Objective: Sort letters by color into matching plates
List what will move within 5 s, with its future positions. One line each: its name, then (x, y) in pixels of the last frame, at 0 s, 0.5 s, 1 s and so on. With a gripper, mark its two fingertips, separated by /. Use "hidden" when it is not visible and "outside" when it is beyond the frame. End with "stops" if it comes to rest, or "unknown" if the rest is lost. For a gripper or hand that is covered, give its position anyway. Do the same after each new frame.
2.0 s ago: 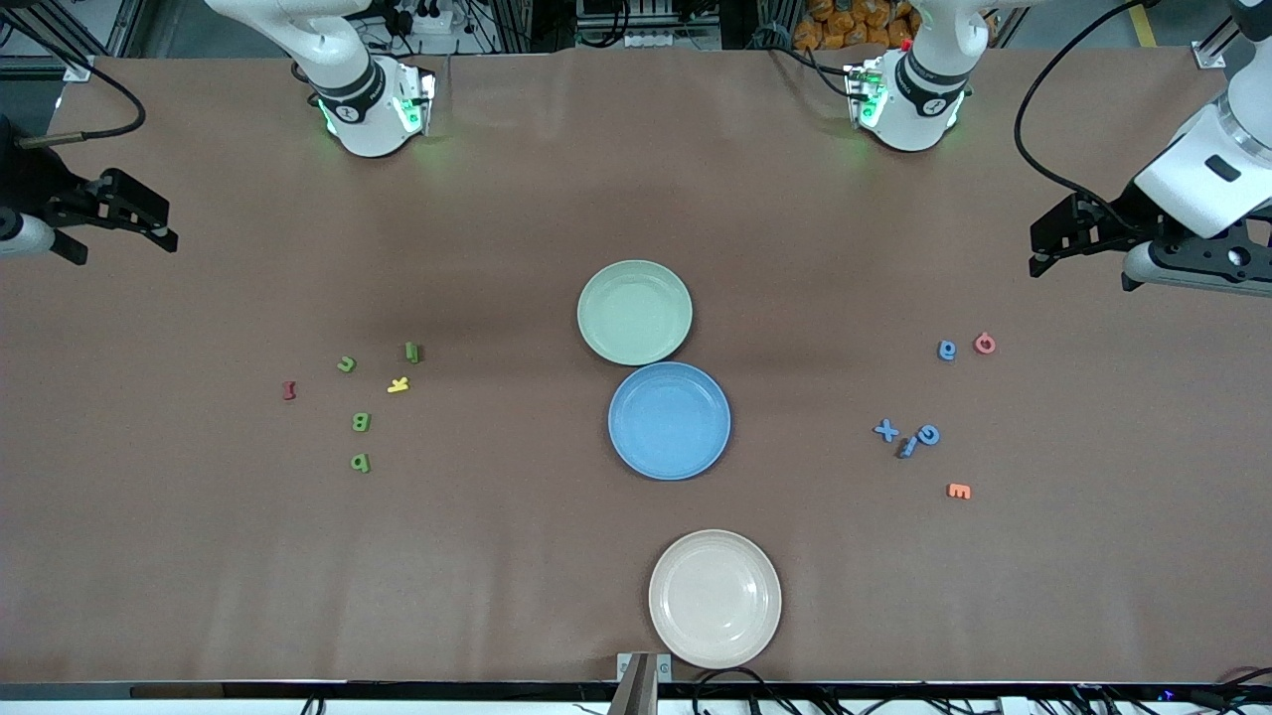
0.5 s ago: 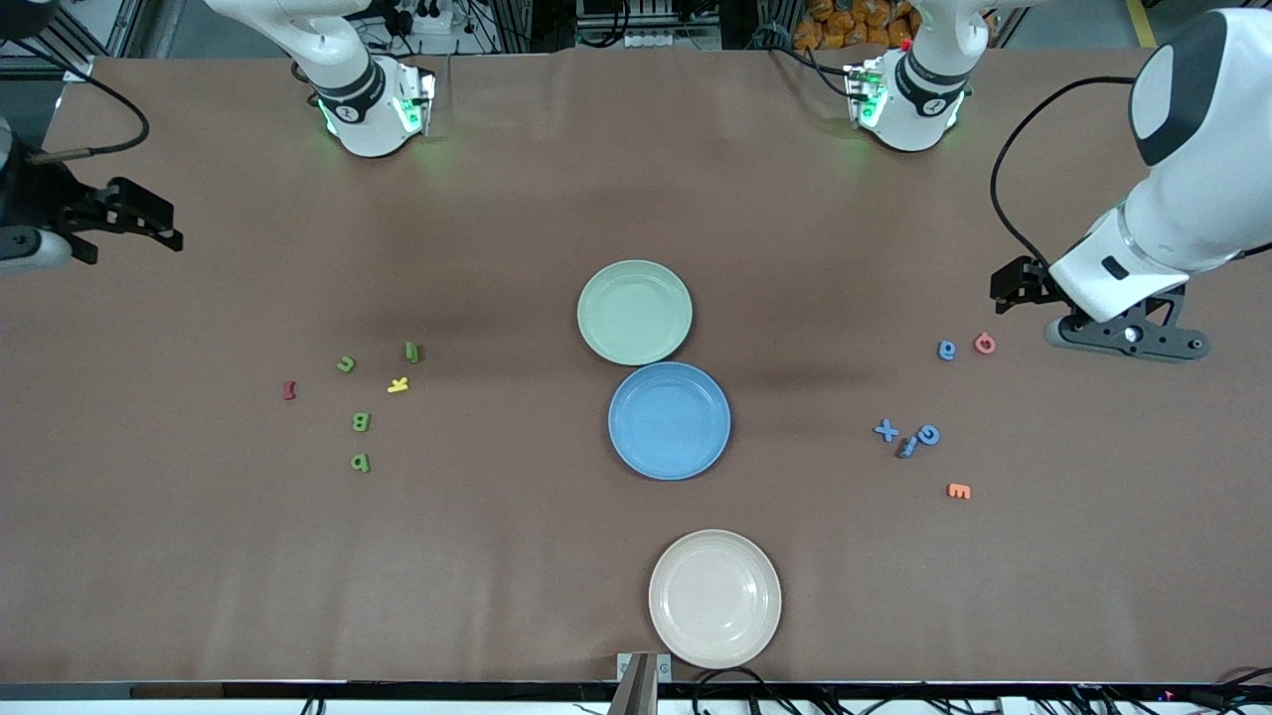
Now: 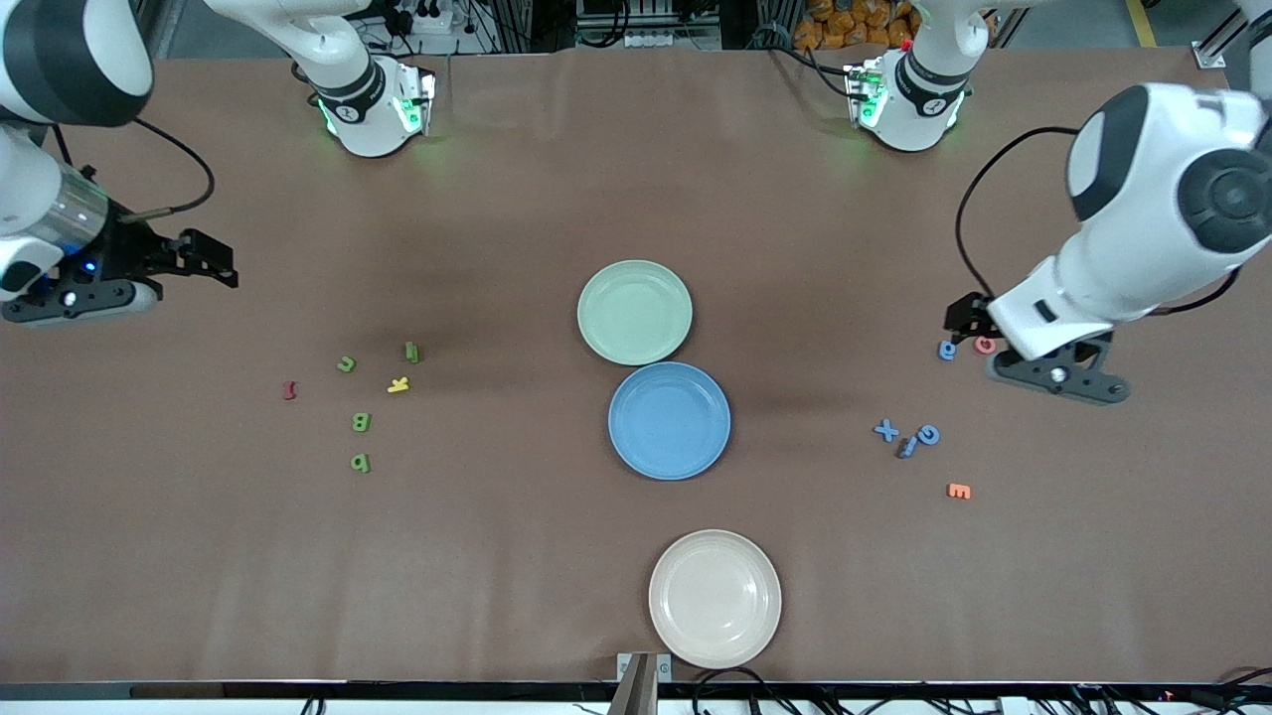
robot's left gripper: (957, 339)/(1030, 356) (895, 370)/(956, 398) (887, 389)/(941, 419) (894, 407)/(948, 436) (897, 424)/(950, 453) (892, 433)/(942, 462) (887, 436)/(936, 464) (900, 442)/(950, 468) (893, 441)/(943, 467) (892, 439)/(940, 464) (906, 447)/(919, 454)
robot's right gripper: (165, 292)/(233, 280) (219, 334)/(281, 324) (250, 347)/(308, 337) (260, 355)/(315, 346) (262, 365)/(316, 356) (275, 374)/(325, 366) (294, 372)/(335, 370) (303, 365)/(335, 371) (316, 360)/(339, 370) (325, 359)/(346, 372) (334, 359)/(354, 372)

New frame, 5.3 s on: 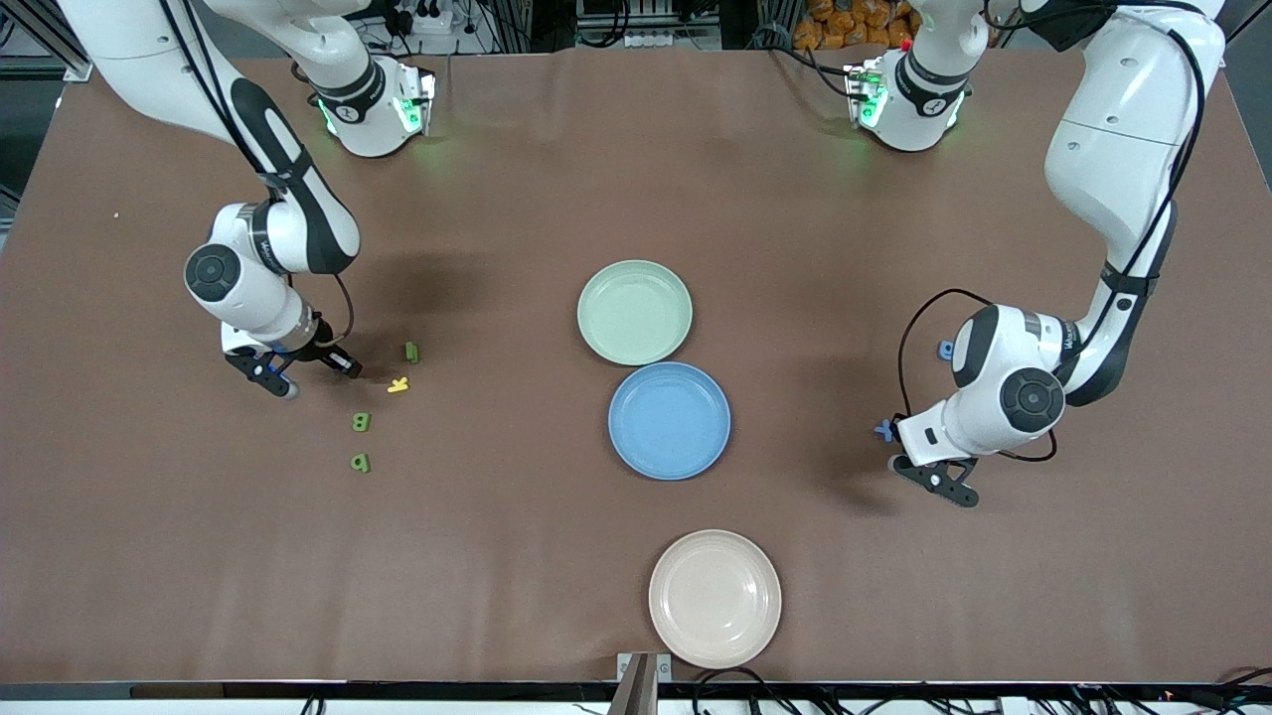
robot's left gripper: (908, 449)/(913, 452) (893, 454)/(898, 456) (825, 442)/(831, 444) (742, 407)/(748, 409) (697, 391)/(703, 392) (677, 390)/(704, 395) (697, 411)/(751, 422) (779, 430)/(833, 446) (823, 422)/(874, 445) (847, 414)/(893, 447) (854, 411)/(894, 447)
robot's right gripper: (336, 359)/(355, 372) (341, 362)/(352, 369) (336, 362)/(347, 368) (347, 355)/(359, 362) (415, 347)/(427, 354) (482, 326)/(494, 334) (536, 316)/(547, 324) (565, 323)/(576, 331) (585, 320)/(596, 328) (602, 306)/(614, 313) (616, 290)/(628, 296)

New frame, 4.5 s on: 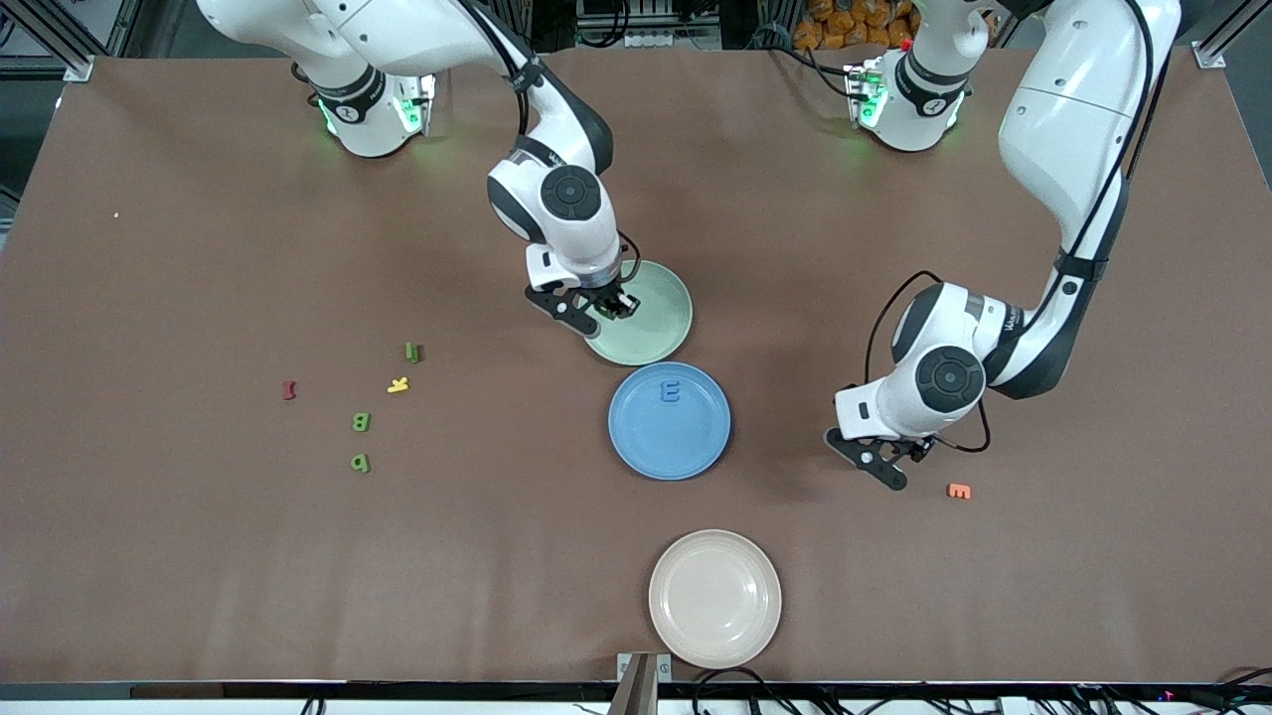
robot's left gripper: (848, 415)/(894, 447) (852, 411)/(893, 447) (863, 410)/(903, 447) (864, 408)/(903, 446) (864, 407)/(902, 444) (879, 420)/(899, 438) (881, 421)/(897, 434) (851, 423)/(868, 434) (803, 428)/(823, 438) (719, 413)/(739, 419) (667, 404)/(687, 410)
robot's right gripper: (601, 307)/(613, 314) (615, 291)/(628, 297) (618, 280)/(636, 289) (596, 274)/(639, 298) (531, 284)/(581, 306) (438, 292)/(495, 297) (392, 306)/(443, 300) (377, 320)/(421, 312) (361, 339)/(403, 331) (353, 355)/(393, 349) (354, 355)/(392, 350)

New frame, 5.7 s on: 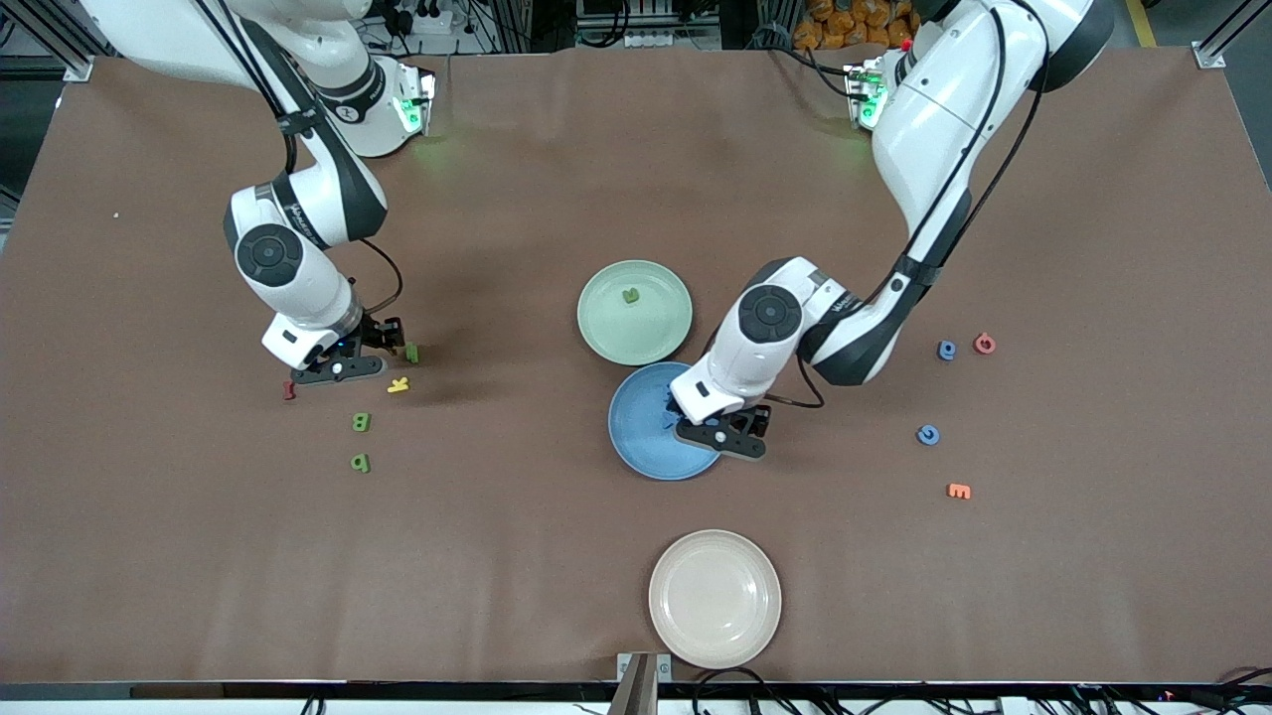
robot's left gripper: (683, 420)/(735, 434) (761, 438)/(812, 460) (827, 438)/(875, 470) (883, 435)/(927, 472) (905, 428)/(948, 464) (913, 421)/(955, 457) (913, 419)/(955, 454) (904, 418)/(946, 454) stops
robot's right gripper: (354, 355)/(392, 350) (353, 356)/(391, 350) (383, 355)/(419, 352) (382, 356)/(417, 353) (392, 353)/(410, 351) (400, 354)/(406, 354) (403, 348)/(409, 348) (450, 338)/(456, 338) (518, 321)/(523, 322) (575, 318)/(580, 319) (606, 305)/(610, 306)

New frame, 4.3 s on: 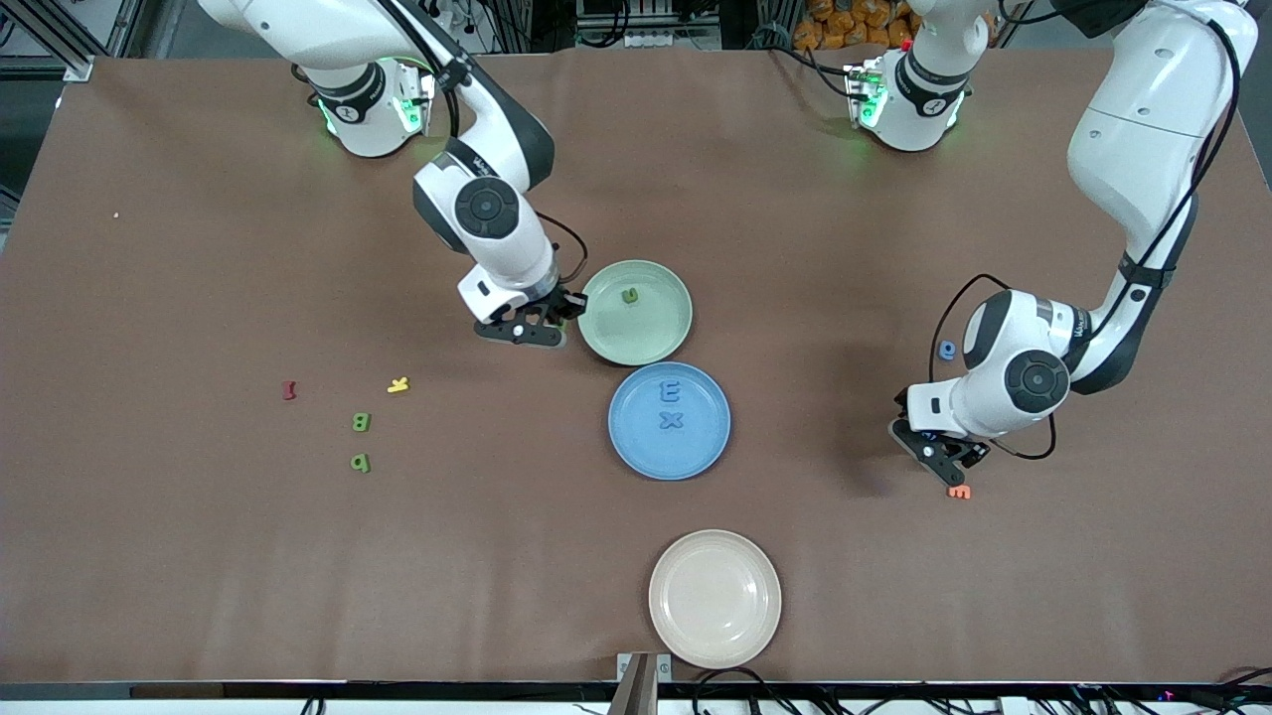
robot's left gripper: (905, 416)/(945, 453) (905, 416)/(945, 453) (918, 426)/(941, 447) (921, 429)/(936, 442) (887, 432)/(904, 444) (814, 428)/(833, 438) (718, 398)/(737, 406) (675, 387)/(694, 394) (686, 398)/(706, 405) (679, 395)/(728, 411) (730, 407)/(781, 423)
robot's right gripper: (554, 319)/(559, 319) (593, 312)/(598, 313) (606, 301)/(620, 304) (595, 306)/(622, 313) (554, 343)/(581, 351) (511, 365)/(538, 372) (469, 386)/(496, 392) (421, 403)/(452, 409) (394, 409)/(431, 415) (362, 417)/(399, 423) (340, 422)/(377, 425)

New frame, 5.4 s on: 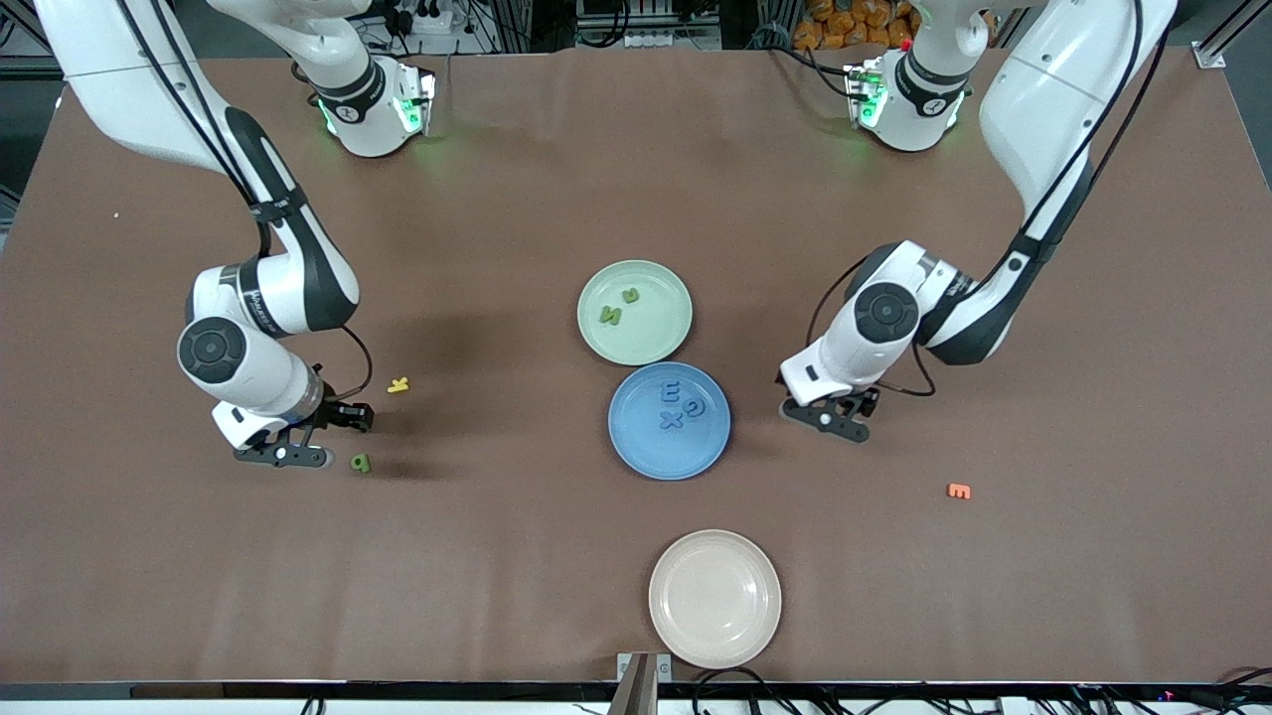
robot's left gripper: (792, 393)/(843, 411) (866, 377)/(918, 395) (900, 369)/(951, 386) (920, 361)/(971, 378) (922, 356)/(972, 372) (916, 349)/(965, 365) (922, 344)/(972, 359) (921, 340)/(971, 355) (925, 339)/(974, 353) (923, 338)/(972, 352) (933, 346)/(954, 352)
robot's right gripper: (326, 423)/(363, 426) (317, 424)/(352, 427) (300, 425)/(335, 427) (301, 425)/(336, 428) (318, 425)/(352, 426) (335, 422)/(366, 423) (345, 423)/(373, 423) (354, 424)/(368, 424) (346, 423)/(361, 423) (372, 401)/(387, 401) (425, 383)/(440, 383)

